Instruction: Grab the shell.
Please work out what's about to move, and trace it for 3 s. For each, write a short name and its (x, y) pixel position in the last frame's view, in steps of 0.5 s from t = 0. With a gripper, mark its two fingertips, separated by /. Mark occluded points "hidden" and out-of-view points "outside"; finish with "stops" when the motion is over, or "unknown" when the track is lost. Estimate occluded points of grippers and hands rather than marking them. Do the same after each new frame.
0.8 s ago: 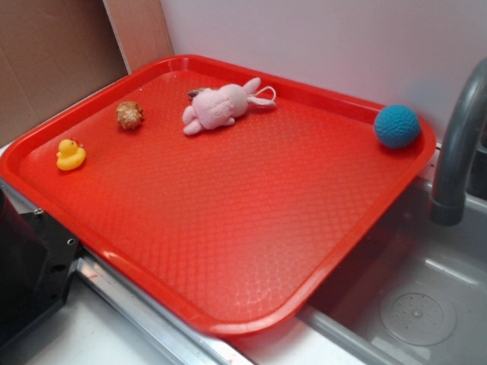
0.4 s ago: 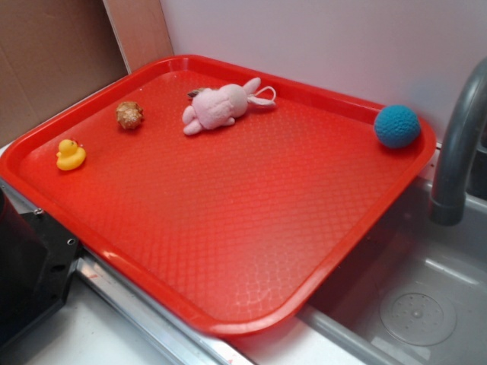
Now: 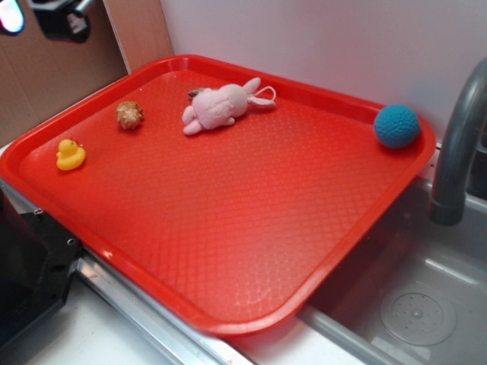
robot's right gripper: (18, 37)/(73, 42) (71, 96)/(126, 89) (102, 125)/(153, 120) (101, 127)/(149, 122) (104, 125)/(140, 122) (103, 59)/(143, 60) outside

